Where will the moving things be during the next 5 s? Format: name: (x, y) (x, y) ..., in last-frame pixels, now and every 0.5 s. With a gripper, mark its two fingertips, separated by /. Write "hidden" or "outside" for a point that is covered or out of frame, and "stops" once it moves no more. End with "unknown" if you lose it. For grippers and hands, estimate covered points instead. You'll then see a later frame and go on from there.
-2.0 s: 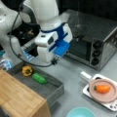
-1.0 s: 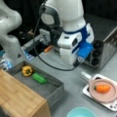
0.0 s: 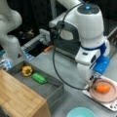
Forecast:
gripper: (92, 78)/(101, 67) (95, 82)/(104, 71) (97, 85)/(106, 73) (99, 88)/(108, 77) (100, 90)/(109, 79) (99, 93)/(108, 82) (99, 95)/(108, 84) (99, 96)/(108, 85) (100, 95)/(106, 87) (101, 94)/(105, 89) (101, 92)/(105, 87)

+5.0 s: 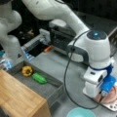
orange toy carrot: (105, 89) (106, 85) (106, 81) (104, 76) (100, 68) (95, 64) (91, 60) (86, 58) (81, 56) (77, 54) (71, 55)
gripper: (101, 92)/(105, 87) (103, 88)/(107, 83) (103, 86)/(107, 81) (101, 80)/(105, 75) (95, 72)/(100, 68) (91, 68)/(95, 63) (90, 66)/(90, 61) (89, 64)/(86, 59) (84, 61)/(79, 57) (81, 59)/(75, 55) (74, 59)/(68, 56)

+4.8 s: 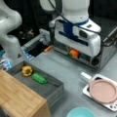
orange toy carrot: (74, 53) (66, 57) (61, 62) (56, 65) (51, 67) (45, 71) (43, 75) (46, 80) (46, 81) (47, 82) (49, 86)
gripper: (78, 58)/(71, 54) (71, 62)/(64, 59) (66, 65)/(60, 62) (60, 69)/(53, 66) (57, 69)/(51, 67) (51, 73)/(45, 70) (48, 77)/(42, 75) (52, 83)/(46, 81) (52, 84)/(46, 81) (51, 83)/(45, 81) (52, 85)/(42, 81)

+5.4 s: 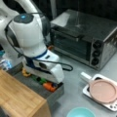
gripper: (53, 86)/(40, 81) (53, 86)/(40, 80) (50, 85)/(40, 77) (37, 77)/(36, 67) (39, 72)/(44, 62) (39, 66)/(47, 57) (40, 63)/(50, 54) (44, 59)/(56, 51) (47, 57)/(59, 48) (48, 54)/(61, 46) (50, 53)/(62, 45)

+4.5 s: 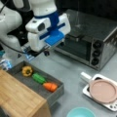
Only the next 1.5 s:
gripper: (48, 54)/(61, 46) (50, 53)/(62, 45) (50, 53)/(63, 44) (51, 52)/(63, 43)

